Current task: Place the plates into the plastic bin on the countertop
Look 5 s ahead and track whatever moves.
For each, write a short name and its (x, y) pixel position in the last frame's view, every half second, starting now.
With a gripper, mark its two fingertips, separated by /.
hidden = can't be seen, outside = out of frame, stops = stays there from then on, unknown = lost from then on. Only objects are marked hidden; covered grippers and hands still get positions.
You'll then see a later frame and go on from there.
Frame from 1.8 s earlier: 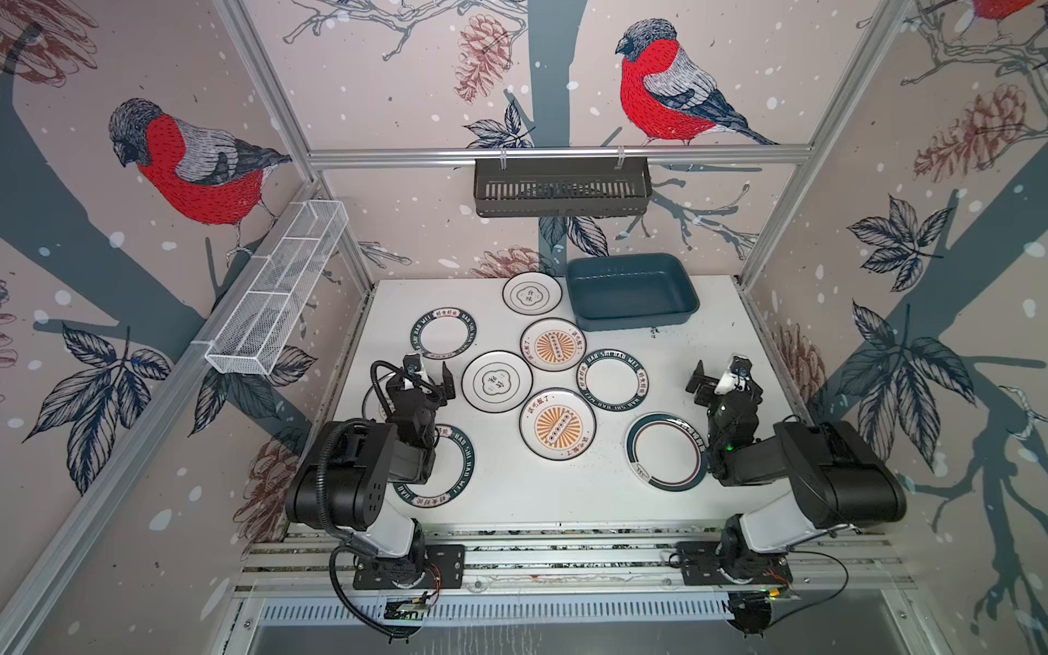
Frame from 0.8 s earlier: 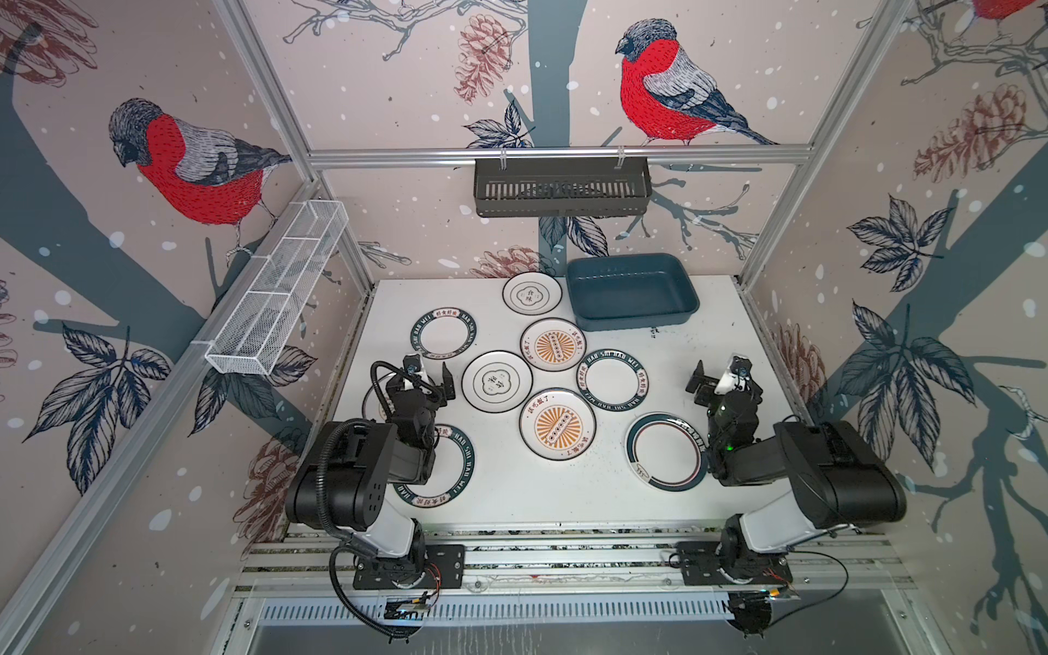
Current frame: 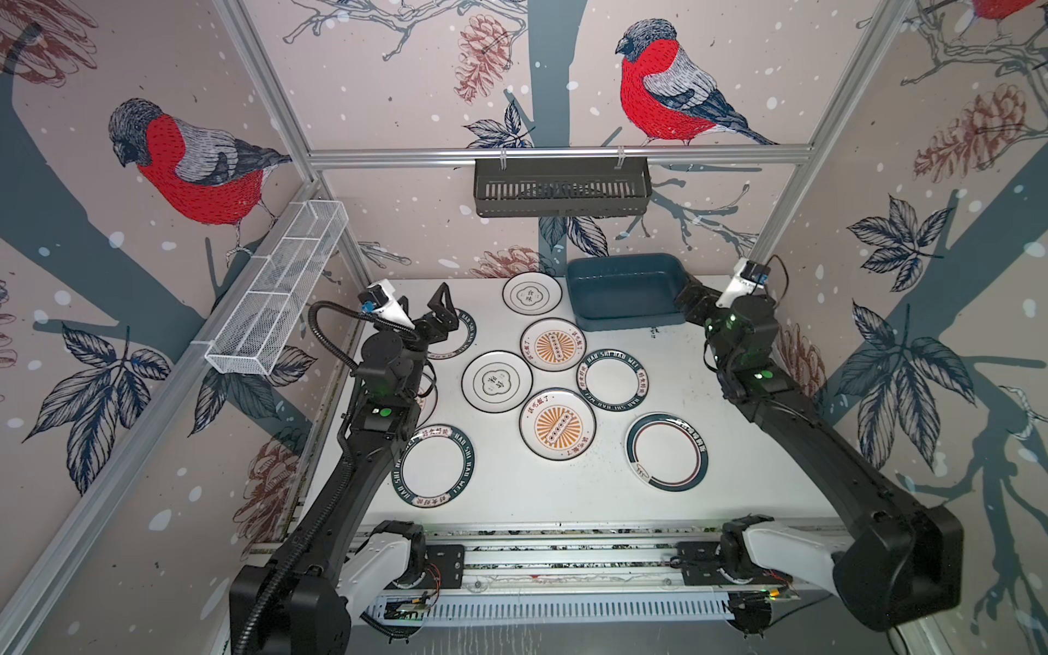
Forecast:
plate with green and red striped rim: (666, 452) (666, 452) (666, 452) (666, 452) (662, 450) (652, 445) (641, 441) (652, 412) (662, 353) (650, 303) (632, 287)
robot's left gripper: (410, 298)/(448, 286) (517, 309)/(542, 297) (546, 292)/(570, 281) (615, 316)/(645, 326) (614, 337)/(643, 350) (613, 338)/(643, 349) (612, 340)/(643, 349) (608, 330)/(639, 337) (582, 308)/(610, 309) (562, 296)/(593, 304) (542, 278)/(578, 284)
robot's right gripper: (684, 274)/(724, 289) (615, 293)/(645, 306) (663, 308)/(689, 334) (696, 386)/(722, 418) (686, 429)/(714, 462) (676, 441)/(692, 460) (674, 456)/(676, 457) (684, 428)/(685, 429) (703, 365)/(704, 366) (676, 314)/(677, 315) (654, 288)/(655, 290)

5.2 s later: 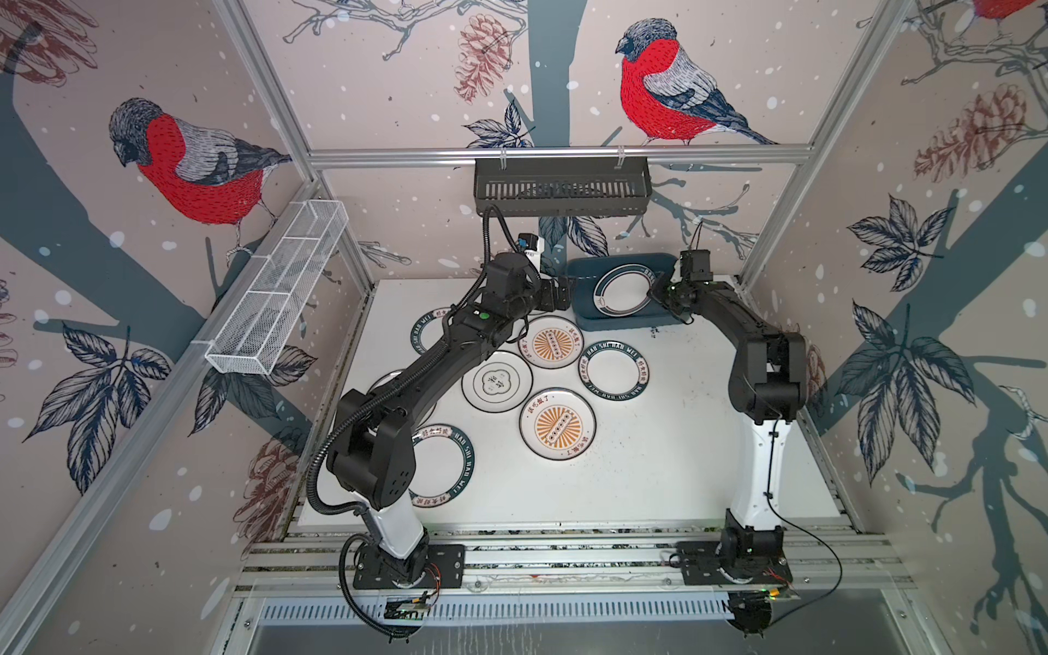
orange sunburst plate: (557, 424) (557, 424) (557, 424) (557, 424) (557, 424) (557, 424) (556, 424) (556, 425) (557, 426) (564, 410) (602, 348)
robot's left gripper: (538, 276)/(574, 280) (526, 280)/(564, 280) (522, 284)/(560, 283) (519, 287)/(556, 286) (521, 309)/(555, 309) (527, 335)/(559, 337) (526, 347)/(557, 350) (521, 347)/(552, 351) (520, 350)/(551, 353) (519, 351)/(550, 353) (532, 319)/(562, 319)
robot's right gripper: (649, 294)/(650, 295) (641, 296)/(642, 297) (643, 293)/(650, 300) (639, 268)/(653, 278) (637, 296)/(660, 309) (604, 368)/(633, 385) (573, 414)/(601, 423) (574, 425)/(589, 431) (589, 432)/(591, 434) (594, 423)/(595, 424) (639, 358)/(640, 359)

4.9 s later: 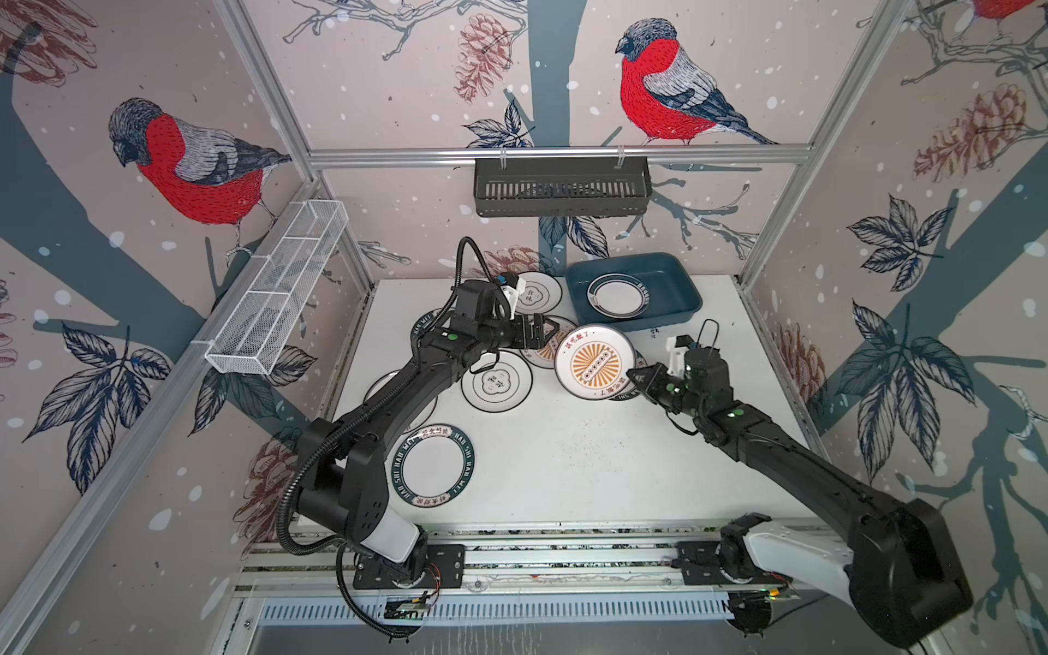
orange sunburst plate: (594, 362) (632, 295) (632, 282) (625, 290) (618, 294) stops
robot's left gripper: (528, 326)/(558, 327) (547, 302)/(573, 298) (554, 293)/(579, 286) (553, 289)/(578, 281) (550, 288)/(576, 279) (548, 289)/(574, 281) (546, 292)/(572, 284) (539, 300)/(566, 294) (539, 316)/(566, 313) (542, 328)/(568, 326) (542, 336)/(567, 335)
robot's right gripper: (628, 372)/(629, 373) (664, 305)/(665, 306) (660, 286)/(662, 287) (650, 292)/(651, 294) (643, 297)/(645, 298) (640, 296)/(646, 302) (633, 287)/(646, 299) (610, 262)/(637, 274) (612, 299)/(645, 312) (630, 355)/(659, 377) (630, 373)/(652, 399)

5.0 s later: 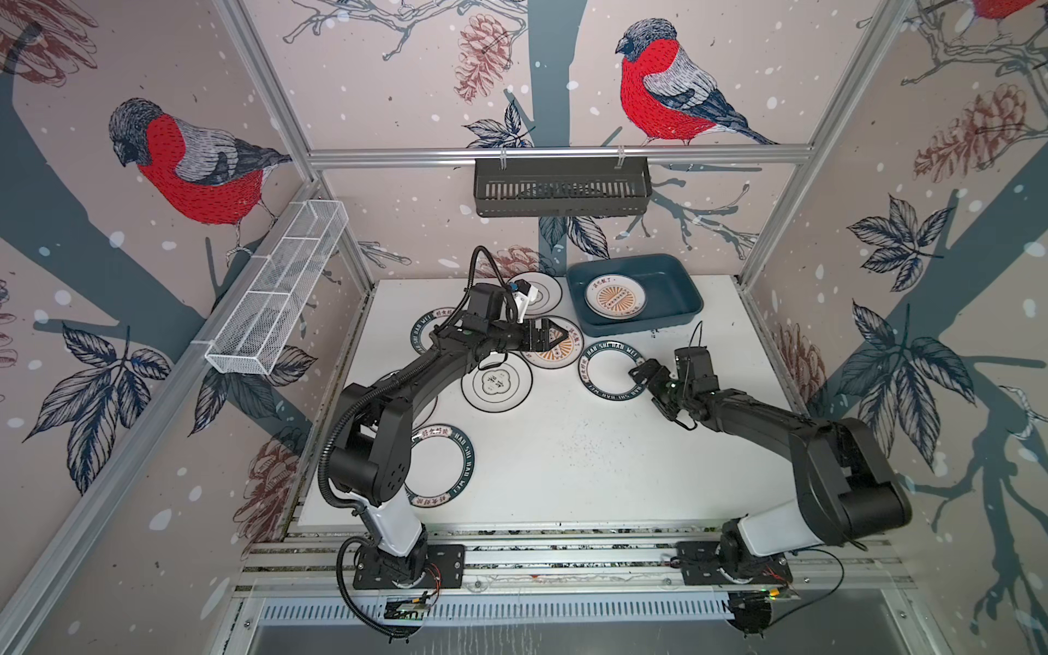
plate with lettered green rim: (612, 370) (612, 370) (612, 370) (611, 369) (624, 368) (648, 356) (668, 323) (648, 298) (628, 287) (619, 292) (617, 294)
robot's left gripper: (542, 335)/(567, 335) (540, 343)/(565, 343) (544, 343)/(569, 343) (544, 340)/(570, 341) (543, 340)/(569, 340) (548, 339)/(573, 338) (563, 323)/(587, 319) (565, 305)/(590, 299) (550, 302)/(577, 295) (541, 300)/(569, 293) (539, 299)/(568, 291)
robot's right gripper: (631, 373)/(652, 398) (630, 374)/(646, 399) (633, 380)/(641, 395) (634, 389)/(635, 391) (642, 389)/(643, 391) (677, 386)/(678, 388) (691, 342)/(692, 344) (673, 305)/(674, 307) (648, 298)/(649, 300) (637, 301)/(638, 303) (636, 300)/(638, 304)

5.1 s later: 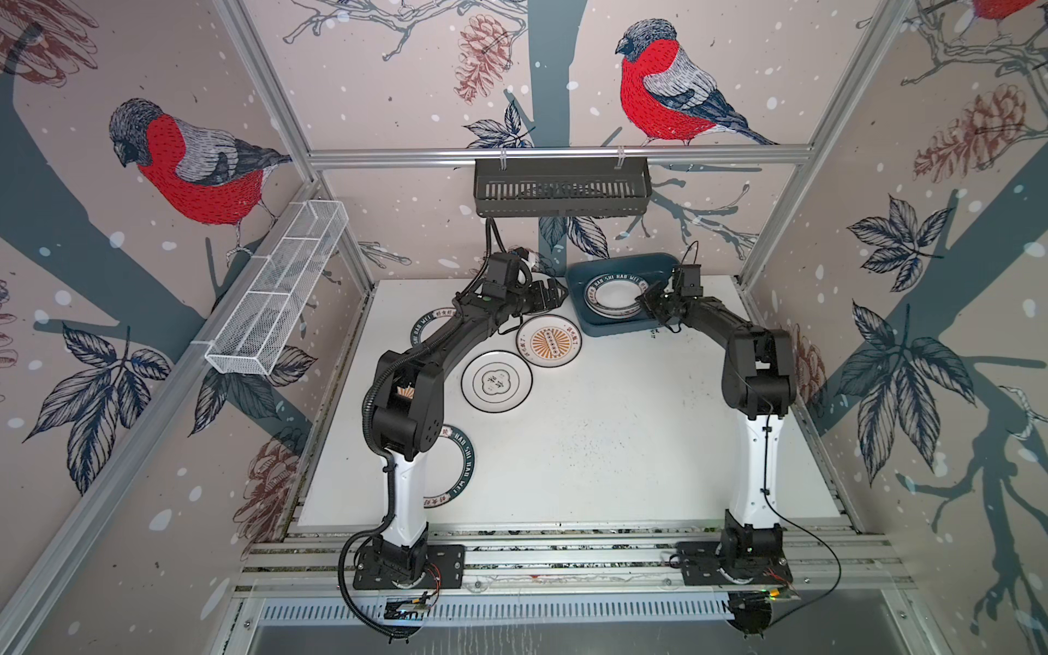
white plate with thin dark rings: (496, 382) (496, 382) (496, 382) (496, 382) (496, 382) (496, 382) (496, 382) (495, 381) (491, 379) (494, 355) (523, 322)
robot's left gripper: (539, 299)/(567, 291) (538, 303)/(566, 296) (532, 309)/(561, 301) (519, 322)/(549, 314) (479, 345)/(510, 332) (456, 371)/(486, 354) (451, 388)/(482, 370) (458, 395)/(488, 377) (461, 398)/(489, 379) (459, 381)/(488, 362) (467, 335)/(494, 317)
robot's right gripper: (636, 298)/(639, 303) (635, 293)/(644, 307) (634, 279)/(651, 296) (618, 280)/(646, 301) (583, 317)/(611, 334) (539, 356)/(566, 369) (520, 371)/(544, 381) (512, 374)/(528, 382) (517, 377)/(519, 378) (519, 365)/(520, 365) (548, 319)/(549, 320)

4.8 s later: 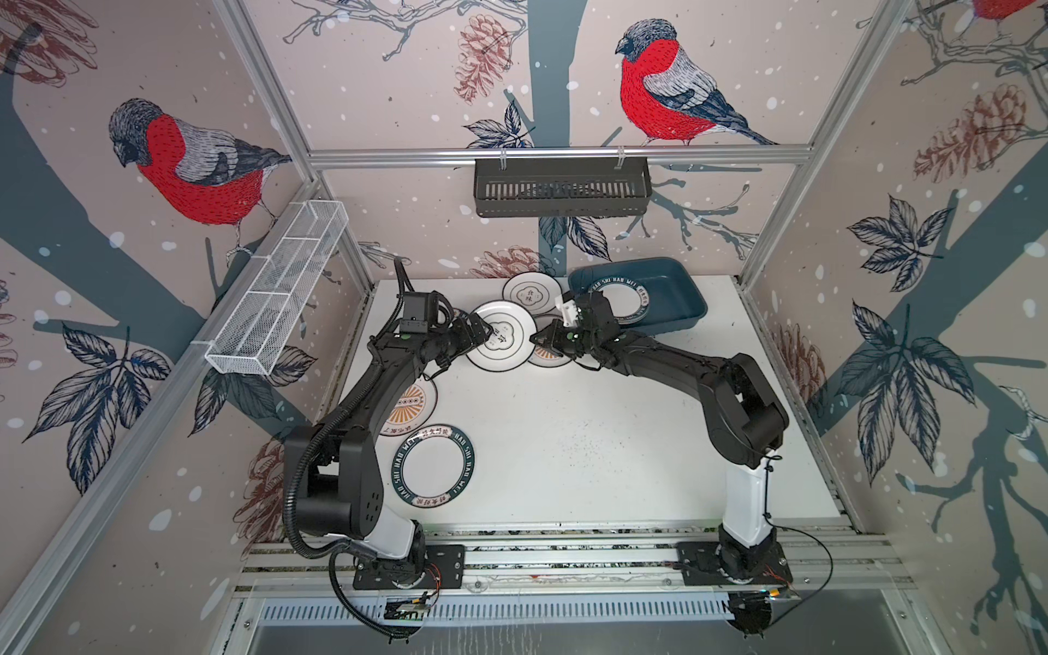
white plate with thin dark rings: (501, 336) (556, 302) (607, 277) (621, 284) (620, 290) stops
robot's left gripper: (463, 347)/(492, 329) (490, 313)/(517, 298) (553, 290)/(580, 284) (562, 281)/(588, 278) (554, 282)/(581, 278) (553, 284)/(580, 278) (552, 289)/(578, 283) (524, 300)/(553, 291) (484, 317)/(514, 304) (414, 382)/(442, 353) (364, 456)/(385, 415)
robot's right gripper: (531, 338)/(532, 339) (578, 294)/(579, 296) (634, 286)/(635, 287) (645, 298)/(646, 299) (640, 299)/(641, 300) (640, 300)/(642, 303) (632, 291)/(644, 305) (626, 284)/(645, 300) (613, 283)/(637, 298) (558, 296)/(589, 307) (495, 362)/(526, 359)

